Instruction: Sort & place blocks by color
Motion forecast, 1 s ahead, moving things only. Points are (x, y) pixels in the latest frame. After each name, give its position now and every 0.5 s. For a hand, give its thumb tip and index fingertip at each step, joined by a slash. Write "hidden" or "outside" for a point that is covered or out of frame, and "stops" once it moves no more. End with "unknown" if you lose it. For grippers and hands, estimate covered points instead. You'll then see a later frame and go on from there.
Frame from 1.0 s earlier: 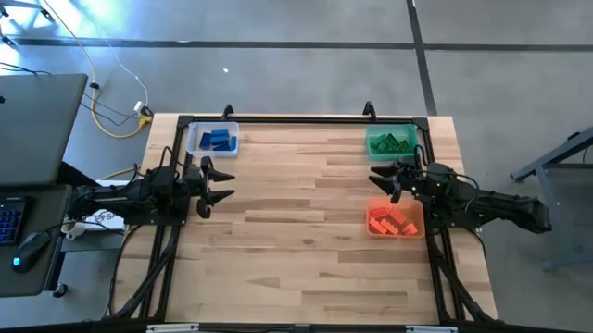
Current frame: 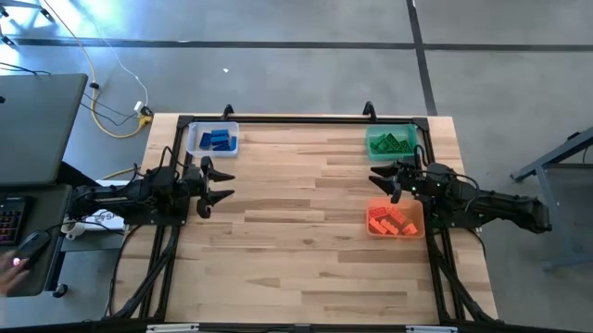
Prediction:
human hand: (13, 253)/(27, 260) (24, 240)/(39, 235) (27, 240)/(40, 236)

